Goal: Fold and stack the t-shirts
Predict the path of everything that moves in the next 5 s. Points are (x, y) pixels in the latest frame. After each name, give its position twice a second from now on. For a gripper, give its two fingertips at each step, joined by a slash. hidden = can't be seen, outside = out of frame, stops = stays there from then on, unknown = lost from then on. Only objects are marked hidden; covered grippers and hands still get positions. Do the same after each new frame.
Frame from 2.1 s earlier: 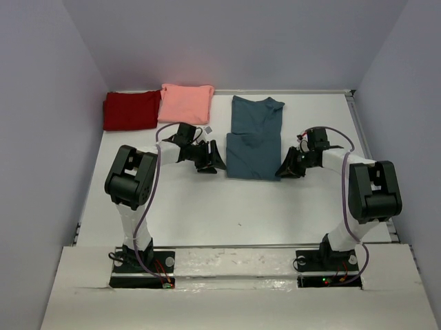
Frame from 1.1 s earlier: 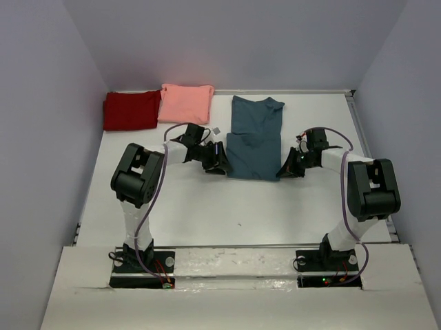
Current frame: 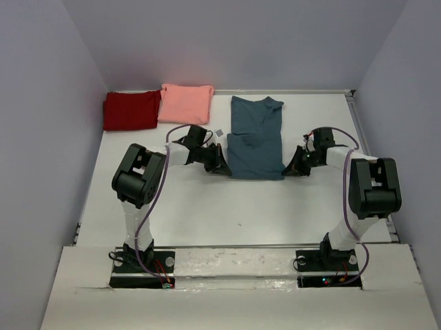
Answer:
teal blue t-shirt: (256, 140) (255, 139) (256, 141) (257, 155) (253, 173) (255, 171) (255, 167) (255, 163) (254, 161) (255, 159) (256, 155)
left gripper: (232, 174)/(231, 175) (226, 172)/(225, 173) (226, 175)/(225, 176) (227, 188)/(225, 190) (223, 206)/(221, 208) (225, 198)/(223, 199) (228, 181)/(226, 183) (229, 166)/(227, 167) (231, 153)/(230, 154) (233, 142)/(232, 143) (235, 134)/(234, 136)
right gripper: (281, 174)/(283, 175) (280, 173)/(282, 175) (280, 178)/(281, 179) (282, 192)/(283, 194) (281, 210)/(283, 212) (283, 208)/(285, 210) (283, 193)/(284, 194) (282, 177)/(283, 179) (283, 165)/(284, 166) (284, 154)/(285, 155) (283, 145)/(285, 147)

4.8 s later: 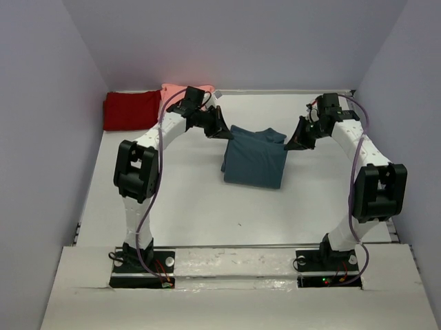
teal blue t-shirt: (256, 157) (256, 152) (255, 146) (253, 139) (254, 136) (256, 135) (256, 136) (255, 146) (249, 172) (244, 192) (244, 195)
left gripper: (234, 138)/(233, 139) (236, 130)/(235, 131) (236, 123)/(234, 124) (234, 117)/(233, 118) (234, 117)/(233, 119) (235, 120)/(234, 121) (235, 123)/(234, 124) (233, 133)/(232, 135) (223, 160)/(222, 161) (217, 175)/(216, 176) (217, 173)/(216, 174)
right gripper: (283, 148)/(285, 150) (283, 140)/(285, 142) (281, 132)/(283, 133) (279, 126)/(280, 128) (279, 126)/(280, 127) (279, 127)/(280, 128) (279, 130)/(280, 131) (278, 139)/(279, 141) (275, 163)/(276, 165) (273, 181)/(275, 182) (274, 183)/(275, 185)

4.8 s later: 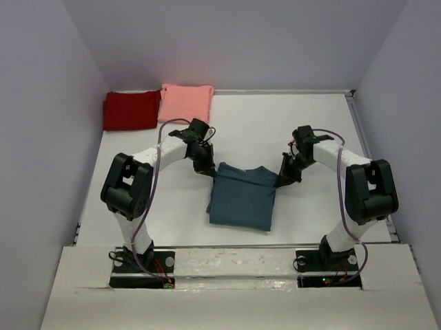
left gripper: (216, 176)/(215, 177) (219, 167)/(217, 169) (222, 159)/(213, 162) (227, 158)/(214, 161) (234, 166)/(227, 168) (242, 174)/(239, 175) (236, 182)/(235, 183) (235, 182)/(233, 183) (236, 176)/(234, 177) (236, 171)/(234, 172) (233, 181)/(232, 182)
right gripper: (274, 186)/(275, 188) (275, 178)/(276, 180) (276, 172)/(283, 176) (274, 171)/(283, 176) (267, 175)/(273, 179) (261, 180)/(263, 182) (264, 182)/(266, 183) (280, 186)/(281, 187) (272, 185)/(274, 186) (257, 185)/(259, 187) (258, 188)/(259, 190)

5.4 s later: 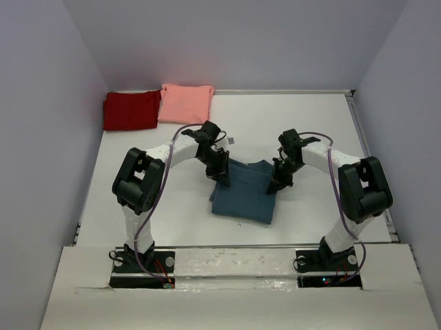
left gripper: (230, 186)/(229, 187) (224, 192)/(223, 194) (226, 192)/(224, 193) (230, 200)/(229, 201) (235, 208)/(234, 209) (235, 213)/(234, 214) (233, 216)/(232, 217) (235, 210)/(234, 211) (246, 180)/(245, 180) (216, 171)/(201, 173) (212, 182)/(195, 183)
right gripper: (266, 193)/(267, 195) (276, 192)/(277, 192) (270, 192)/(272, 192) (260, 203)/(261, 204) (249, 215)/(251, 215) (246, 220)/(248, 220) (256, 222)/(257, 223) (274, 222)/(276, 223) (279, 199)/(281, 199) (277, 184)/(297, 191) (276, 188)/(300, 196)

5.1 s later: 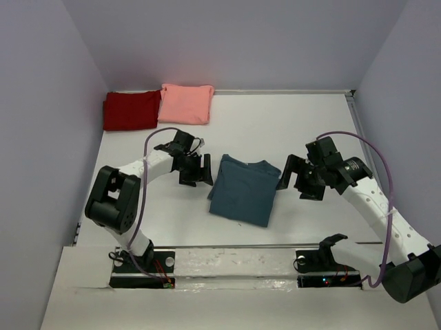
teal blue t-shirt: (244, 191) (244, 191) (245, 192) (235, 184) (218, 170) (190, 162) (156, 162) (134, 157) (124, 156) stops
left gripper: (213, 185)/(196, 186) (222, 181)/(208, 183) (228, 182)/(221, 183) (218, 177)/(215, 177) (200, 167)/(197, 168) (172, 162)/(170, 162) (145, 156)/(143, 157) (122, 149)/(120, 150) (110, 146)/(108, 147) (111, 142)/(102, 143) (116, 138)/(98, 139)
right gripper: (276, 190)/(300, 198) (276, 190)/(299, 199) (275, 189)/(299, 198) (275, 188)/(298, 197) (274, 187)/(298, 196) (273, 185)/(297, 193) (270, 178)/(294, 185) (267, 174)/(291, 179) stops

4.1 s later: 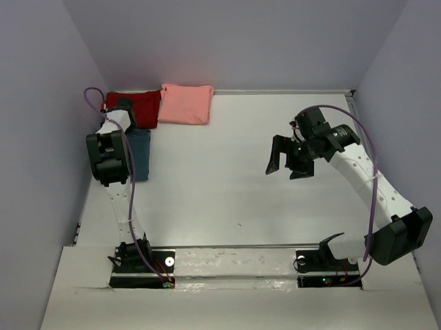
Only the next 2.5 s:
left gripper: (107, 146)/(105, 146) (112, 141)/(101, 143) (117, 137)/(97, 139) (121, 132)/(93, 135) (138, 140)/(111, 146) (154, 149)/(130, 158)

